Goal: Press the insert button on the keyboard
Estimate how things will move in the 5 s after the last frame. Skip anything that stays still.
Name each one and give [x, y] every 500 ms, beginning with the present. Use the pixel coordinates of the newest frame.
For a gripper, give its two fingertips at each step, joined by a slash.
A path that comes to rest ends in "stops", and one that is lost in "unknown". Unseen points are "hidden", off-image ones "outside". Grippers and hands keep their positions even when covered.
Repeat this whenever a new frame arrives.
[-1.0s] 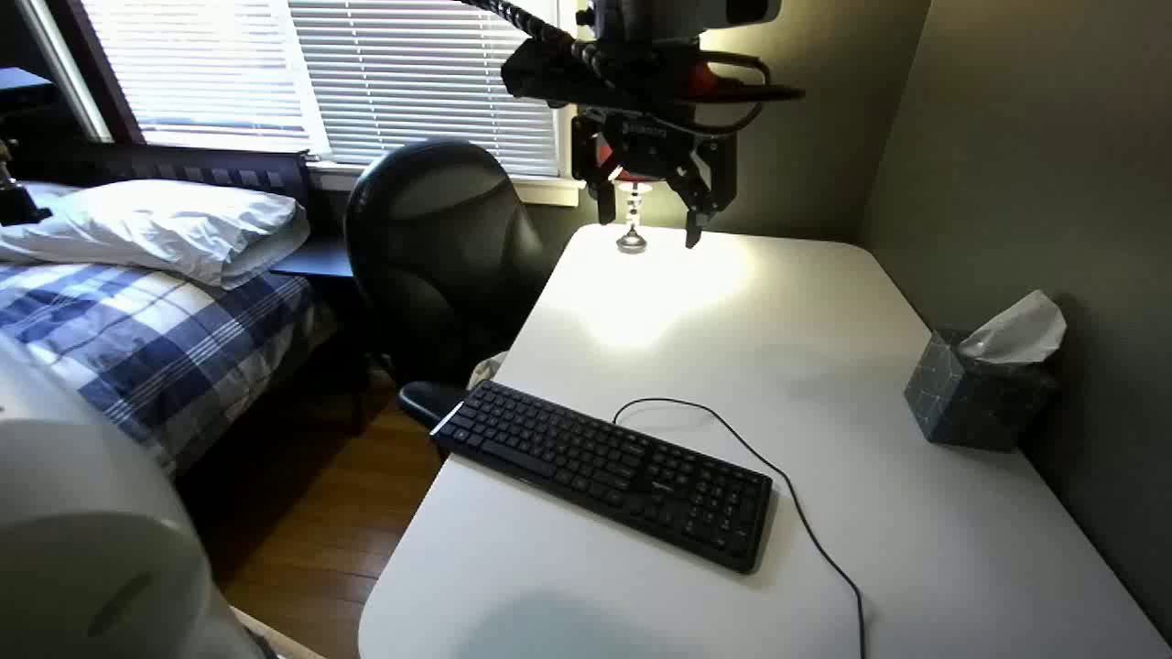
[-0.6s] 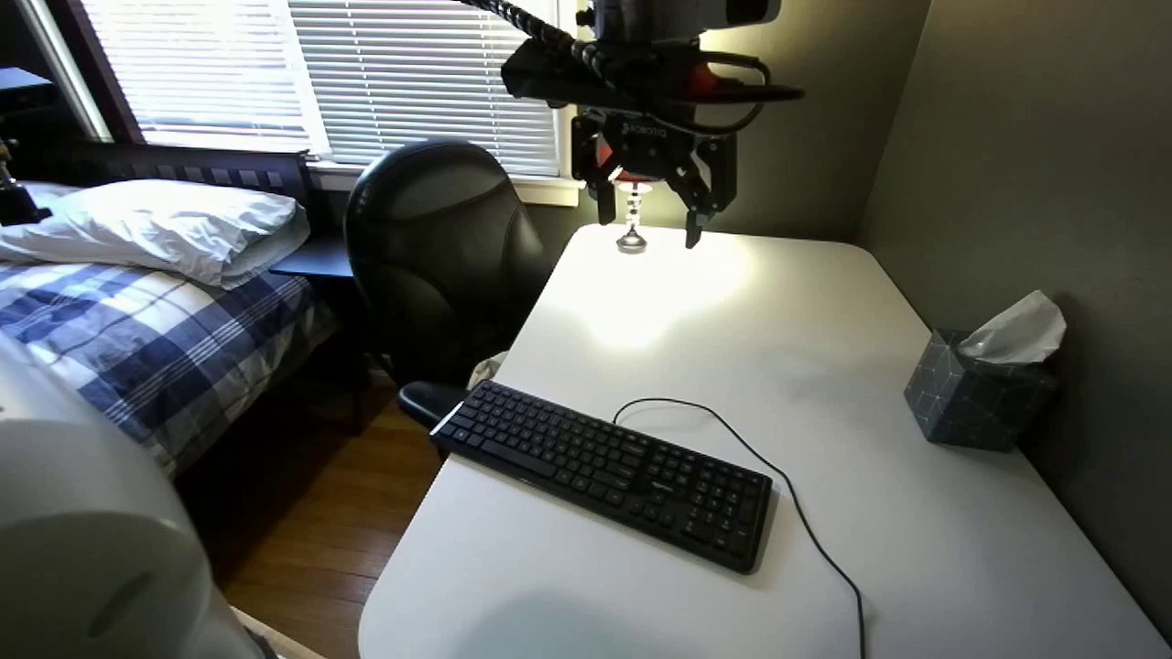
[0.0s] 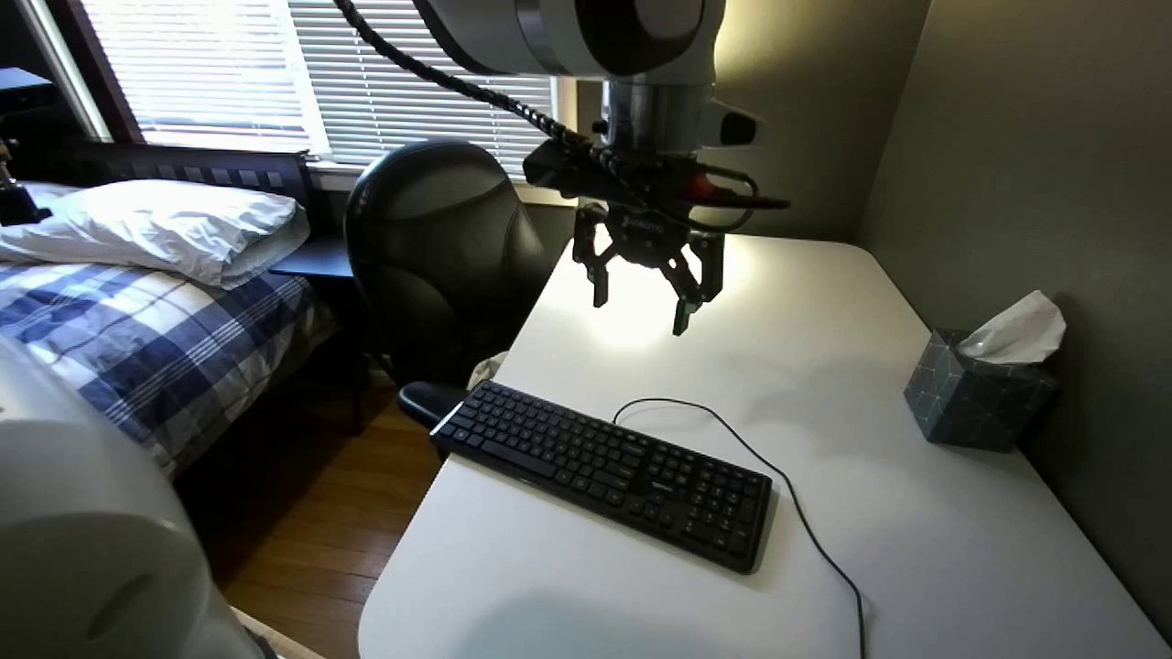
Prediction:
gripper: [679, 332]/[604, 309] [671, 397]/[598, 376] [648, 439]/[612, 428] [637, 446]/[636, 446] [644, 452]/[644, 452] [652, 456]/[651, 456] stops

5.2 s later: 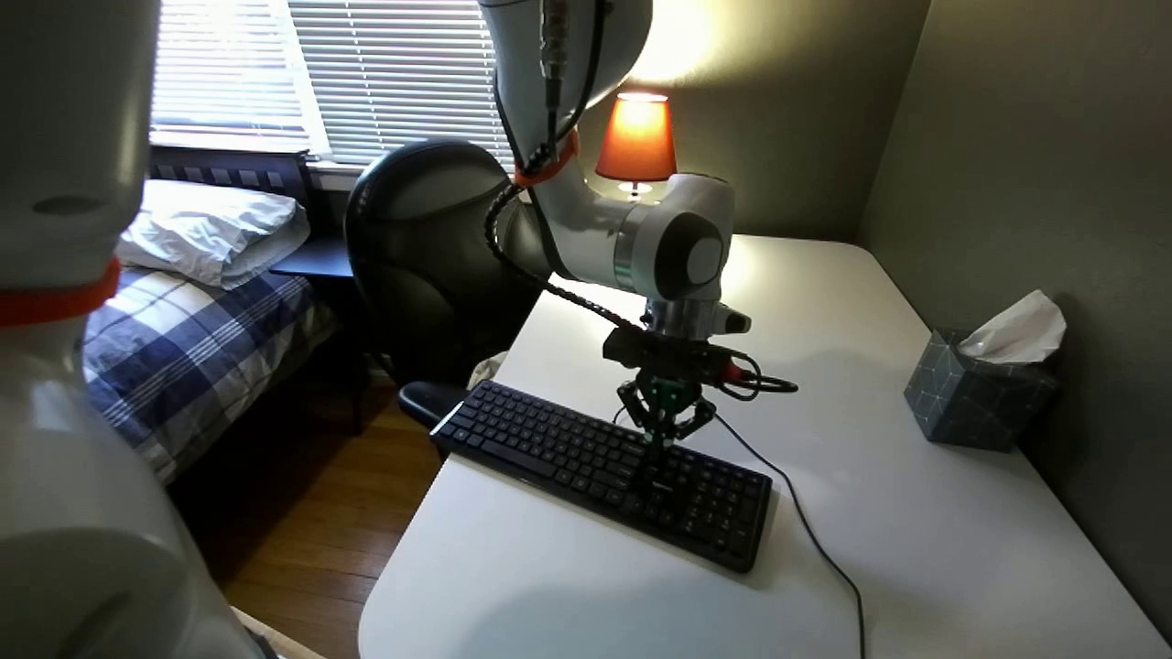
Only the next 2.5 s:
gripper: [657, 460]/[656, 459] [657, 459]/[656, 459] [660, 448]/[657, 447] [678, 440]/[644, 431] [694, 431]/[630, 415] [695, 426]/[631, 410]

